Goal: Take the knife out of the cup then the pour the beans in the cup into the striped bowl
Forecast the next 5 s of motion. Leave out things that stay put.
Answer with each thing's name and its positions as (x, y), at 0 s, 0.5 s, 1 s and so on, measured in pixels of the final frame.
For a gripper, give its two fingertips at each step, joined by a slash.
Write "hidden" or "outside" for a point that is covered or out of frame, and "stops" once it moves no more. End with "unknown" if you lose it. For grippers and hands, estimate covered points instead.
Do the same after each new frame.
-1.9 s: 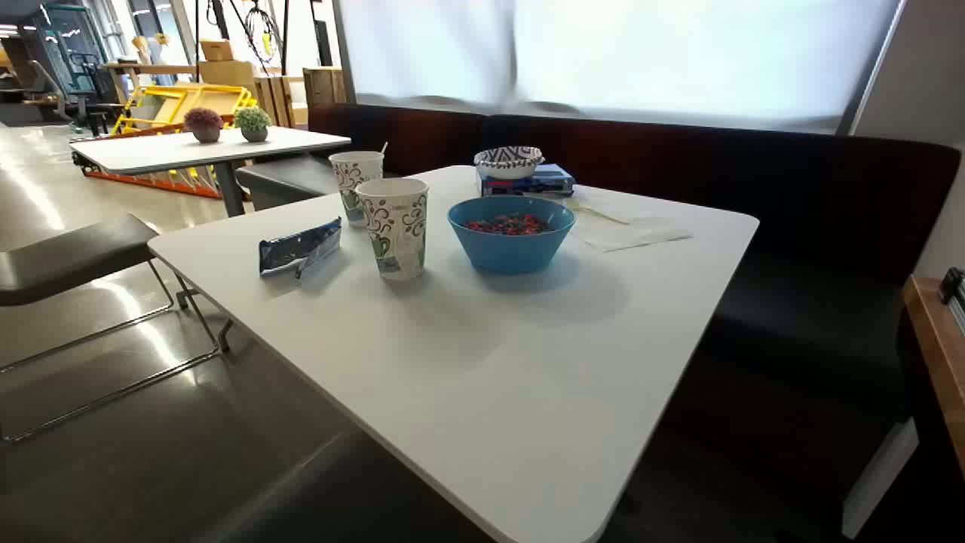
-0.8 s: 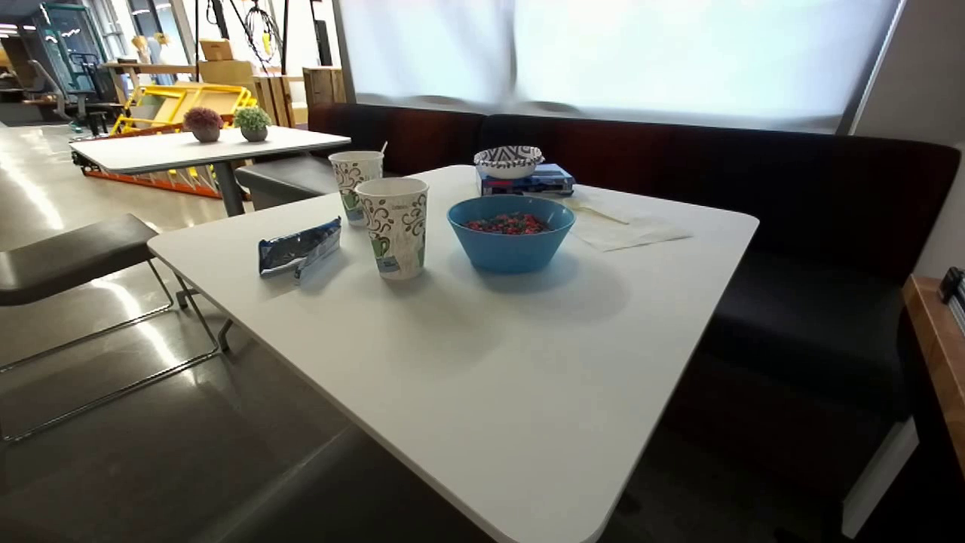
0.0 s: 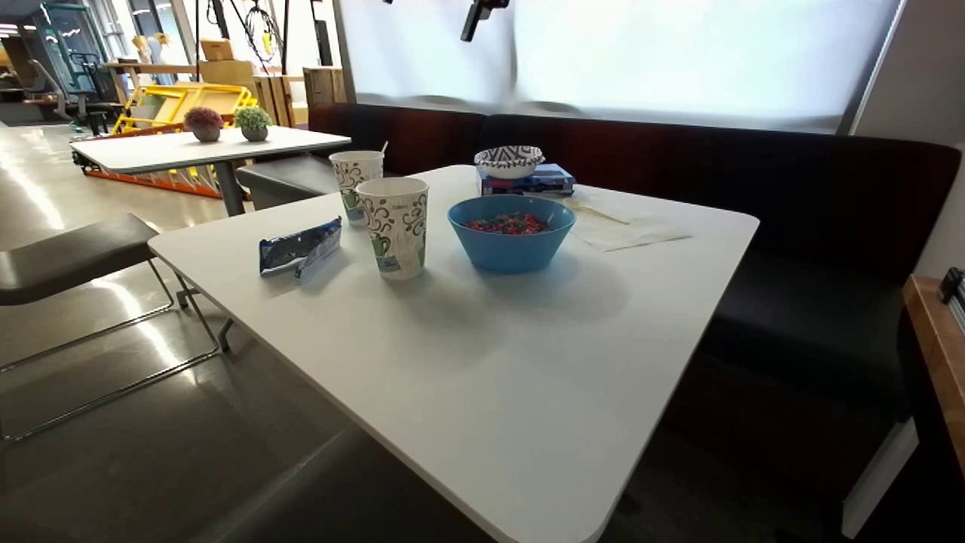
white plastic knife: (369, 180) (369, 180) (369, 180) (369, 180) (369, 180) (369, 180) (369, 180) (369, 180) (369, 172) (367, 157) (365, 143)
gripper: (464, 41)/(391, 7) (445, 87)/(385, 64) (433, 127)/(378, 109) (413, 133)/(360, 114) (410, 131)/(357, 111) (412, 145)/(362, 129) (395, 159)/(374, 153) (386, 155)/(368, 150) (385, 152)/(371, 148) (379, 150)/(377, 150) (369, 133)/(366, 132)

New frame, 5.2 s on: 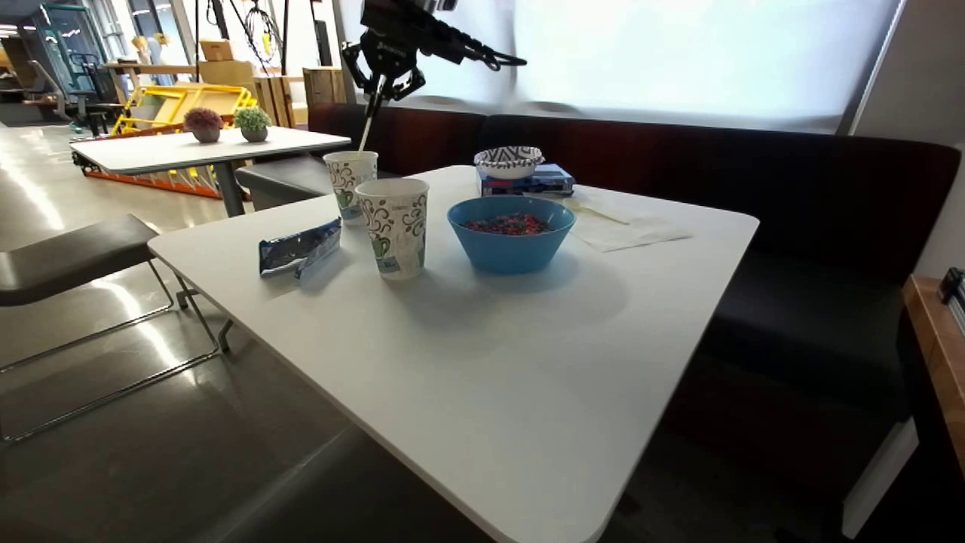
white plastic knife: (365, 137) (371, 122) (376, 106) (415, 95) (465, 99) (505, 113) (531, 115) (570, 123) (602, 141) (612, 163) (605, 176)
gripper: (372, 116)/(369, 115) (383, 90)/(381, 89) (393, 70)/(391, 69) (425, 71)/(423, 69) (522, 66)/(520, 65) (536, 96)/(534, 95) (542, 93)/(540, 92) (595, 90)/(593, 90) (611, 120)/(609, 120) (618, 142)/(616, 142) (608, 160)/(605, 160)

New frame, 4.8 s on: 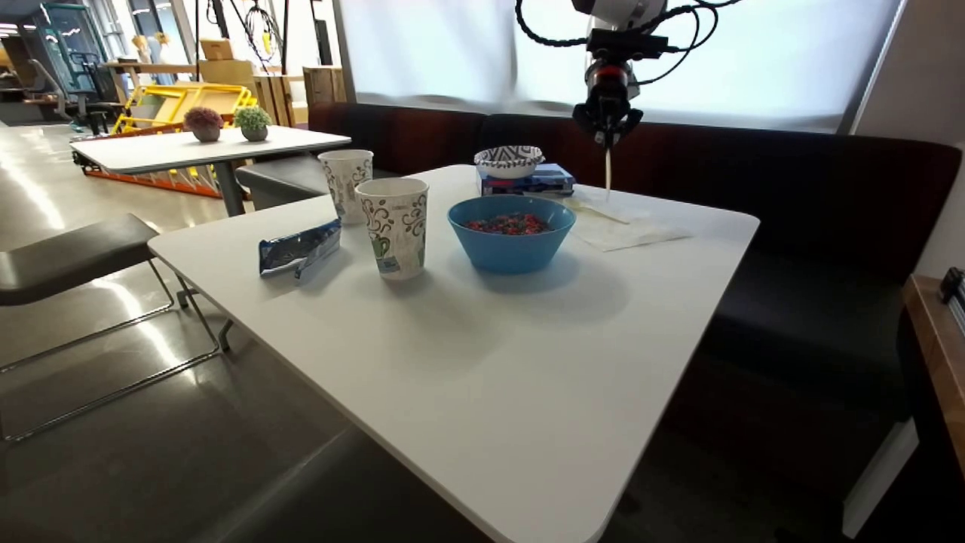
white plastic knife: (608, 172) (601, 183) (601, 206) (602, 216) stops
gripper: (611, 154)/(609, 154) (604, 165)/(602, 165) (605, 173)/(599, 172) (608, 133)/(578, 124) (600, 58)/(570, 31) (596, 36)/(572, 3) (588, 45)/(568, 18) (560, 76)/(547, 58) (526, 110)/(517, 100) (431, 132)/(429, 139) (433, 128)/(432, 137)

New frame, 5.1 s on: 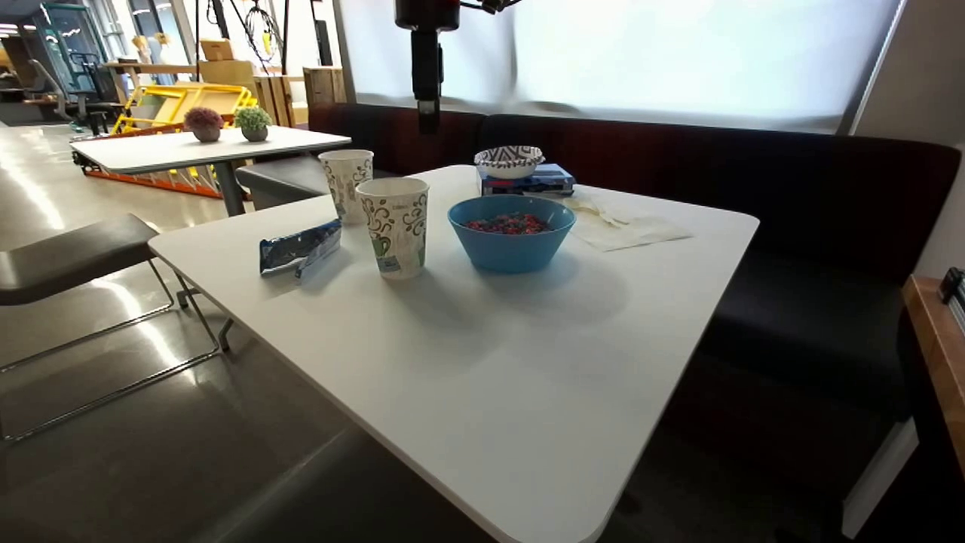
patterned paper cup: (348, 186) (348, 186) (348, 186) (348, 186) (348, 186) (347, 180) (352, 146) (385, 100) (424, 82) (453, 82) (476, 100)
gripper: (432, 128)/(430, 136) (387, 114)/(383, 123) (359, 128)/(357, 139) (348, 142)/(349, 158) (344, 160)/(346, 175) (346, 172)/(347, 177) (342, 134)/(342, 134) (379, 76)/(378, 75) (424, 56)/(424, 54) (457, 61)/(457, 59) (483, 79)/(483, 77)

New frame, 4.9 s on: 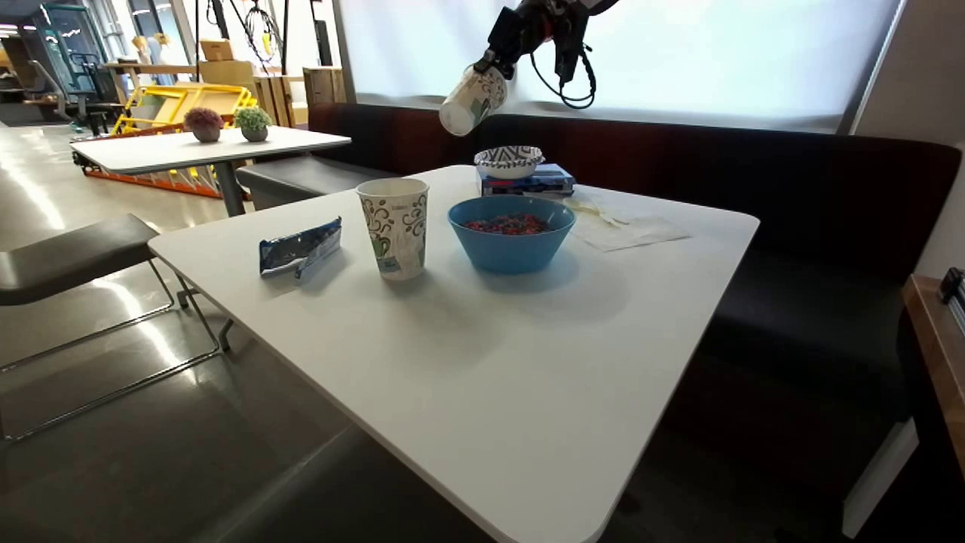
patterned paper cup: (475, 100) (480, 100) (485, 100) (490, 104) (496, 110) (499, 114) (498, 111) (495, 104) (494, 100) (492, 94) (491, 84)
gripper: (480, 79)/(480, 77) (489, 77)/(489, 75) (490, 78)/(490, 76) (500, 85)/(500, 83) (504, 91)/(504, 89) (506, 99)/(506, 96) (507, 97)/(507, 94) (504, 89)/(504, 87) (504, 89)/(504, 87) (503, 85)/(503, 82) (502, 80)/(502, 78)

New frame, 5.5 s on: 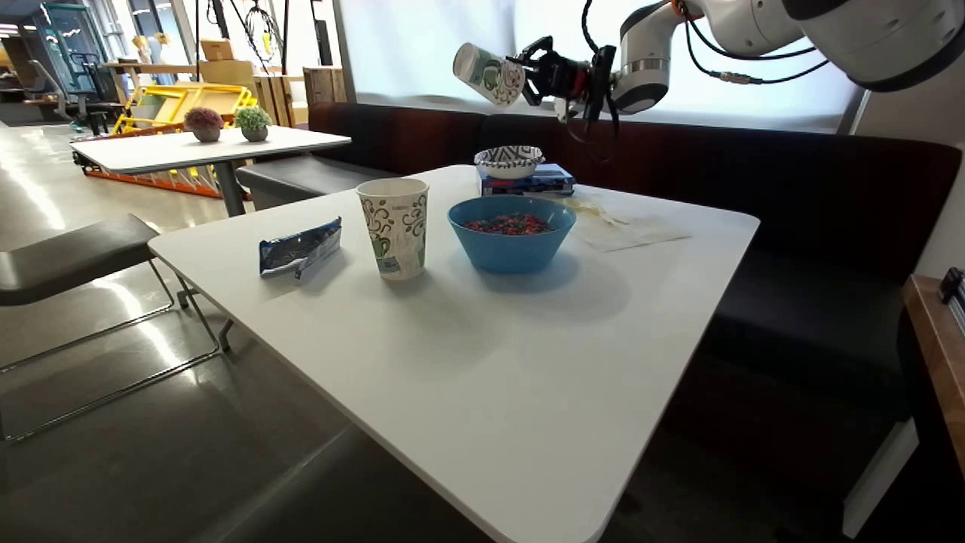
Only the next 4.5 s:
patterned paper cup: (490, 74) (490, 72) (483, 62) (469, 51) (429, 47) (413, 65) (401, 87) (392, 105) (392, 135) (394, 152)
gripper: (502, 68)/(502, 65) (502, 65)/(502, 63) (496, 48)/(497, 46) (480, 34)/(481, 31) (440, 23)/(440, 20) (408, 43)/(409, 41) (409, 62)/(409, 61) (392, 88)/(392, 87) (389, 119)/(389, 119) (394, 141)/(394, 142)

